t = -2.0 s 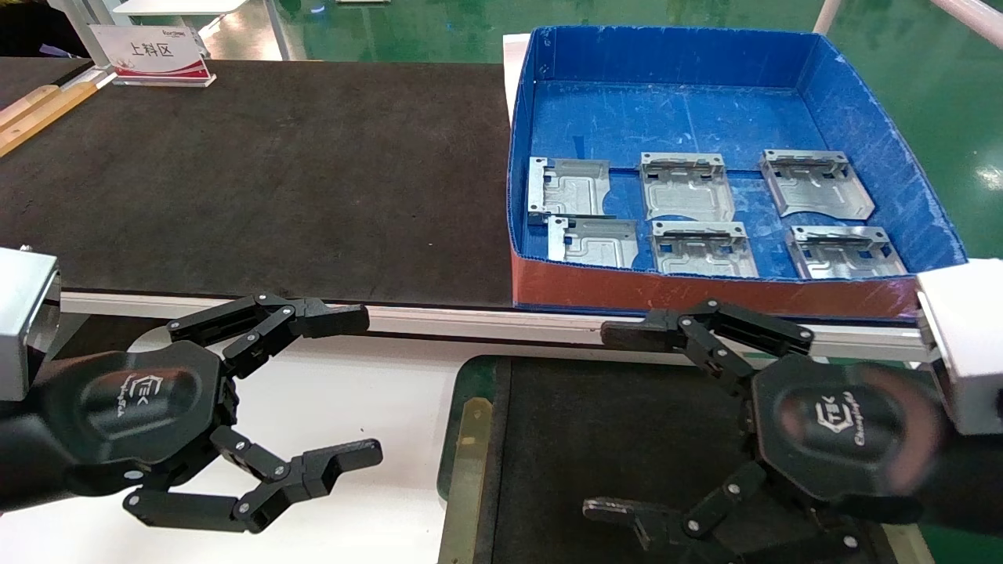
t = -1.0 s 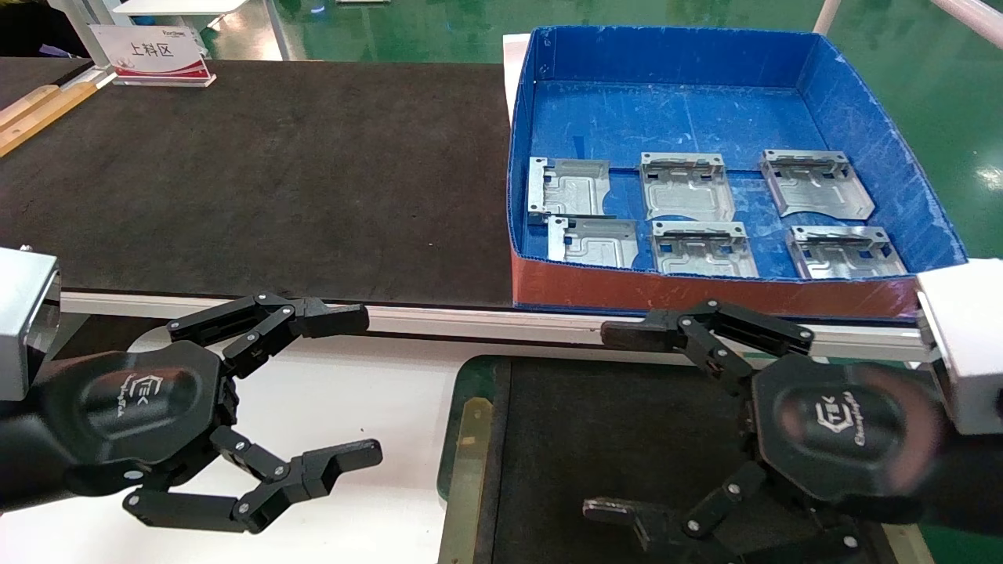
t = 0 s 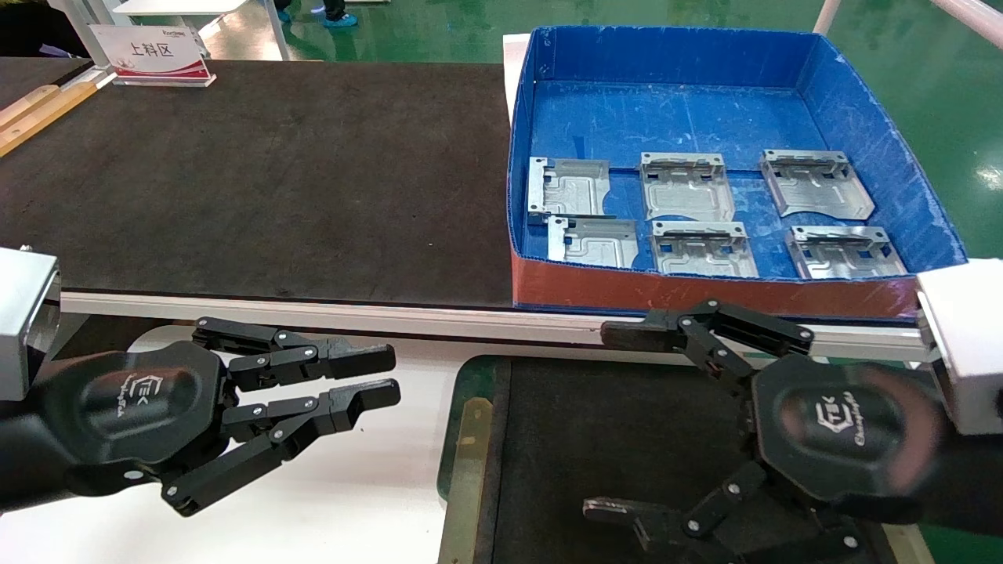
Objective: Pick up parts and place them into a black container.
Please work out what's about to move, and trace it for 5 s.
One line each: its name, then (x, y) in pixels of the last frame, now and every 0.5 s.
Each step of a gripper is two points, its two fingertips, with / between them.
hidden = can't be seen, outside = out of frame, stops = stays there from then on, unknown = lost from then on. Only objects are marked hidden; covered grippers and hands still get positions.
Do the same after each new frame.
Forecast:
robot's left gripper: (364, 388)/(361, 351) (365, 373)/(364, 365) (365, 372)/(364, 365) (365, 385)/(361, 353) (357, 412)/(350, 332) (347, 431)/(339, 320) stops
robot's right gripper: (613, 496)/(620, 362) (613, 496)/(620, 362) (608, 490)/(616, 359) (643, 273)/(676, 208) (729, 159)/(773, 132) (751, 159)/(797, 156) (754, 176)/(802, 177) (767, 177)/(818, 175) (769, 173)/(821, 170) (760, 178)/(804, 174) (767, 178)/(792, 176)

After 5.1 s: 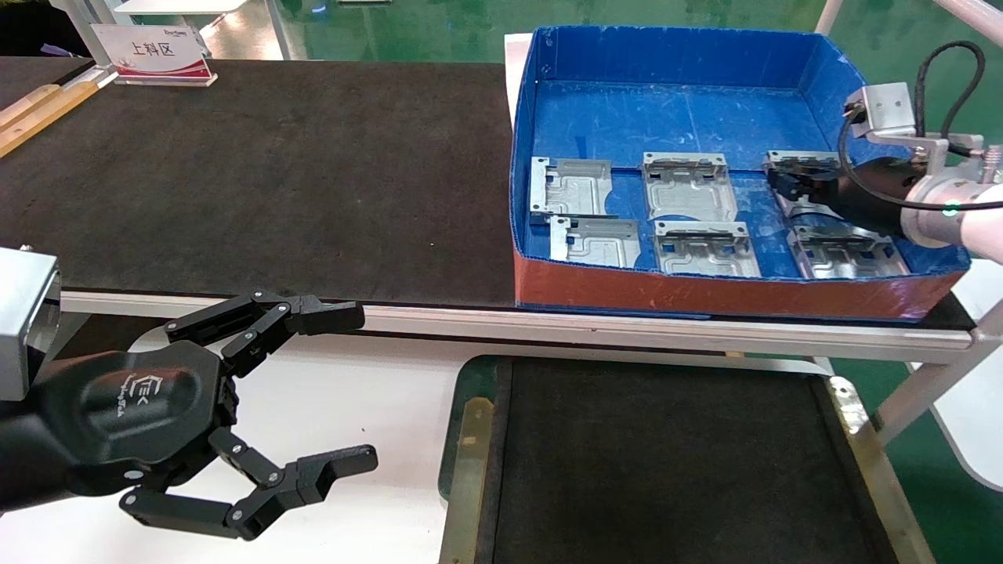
silver metal bracket: (818, 183) (819, 171) (815, 150) (729, 124) (624, 257) (575, 470) (582, 508) (574, 486) (563, 457) (558, 438) (550, 422)
robot's right gripper: (768, 178)/(788, 176) (770, 179)/(775, 179) (763, 144)/(766, 144) (701, 134)/(703, 133) (623, 266)/(624, 263) (568, 526)/(569, 521) (565, 560)/(565, 556) (557, 526)/(558, 522) (549, 496)/(550, 493) (544, 478)/(544, 475) (537, 461)/(537, 458)

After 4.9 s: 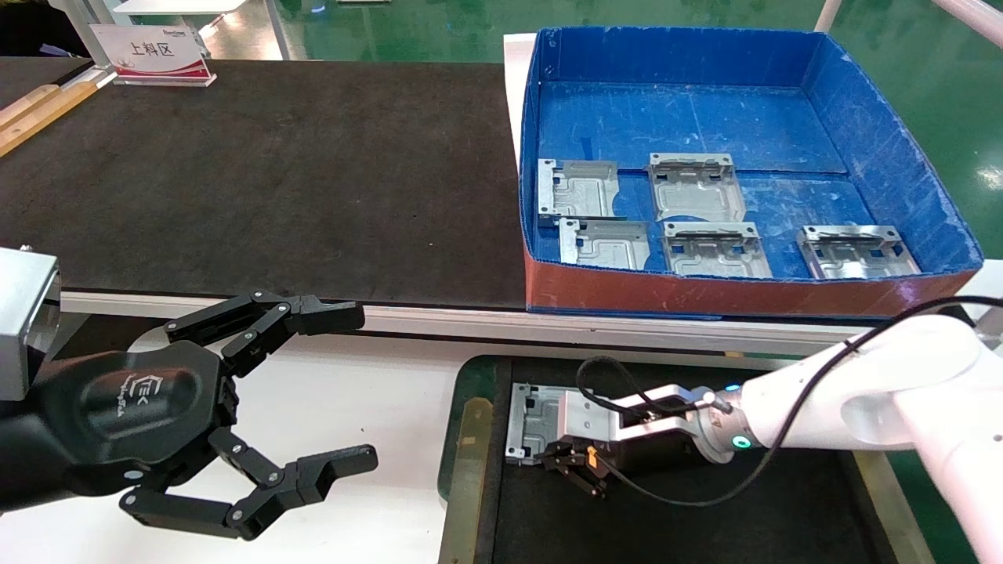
robot's right gripper: (537, 464)/(538, 461) (539, 454)/(539, 451) (536, 453)/(536, 450) (533, 440)/(534, 435) (520, 446)/(520, 417) (489, 361)/(490, 283) (499, 355)/(502, 242) (521, 380)/(528, 264) (551, 411)/(560, 291) (584, 449)/(592, 323) (611, 493)/(618, 359)

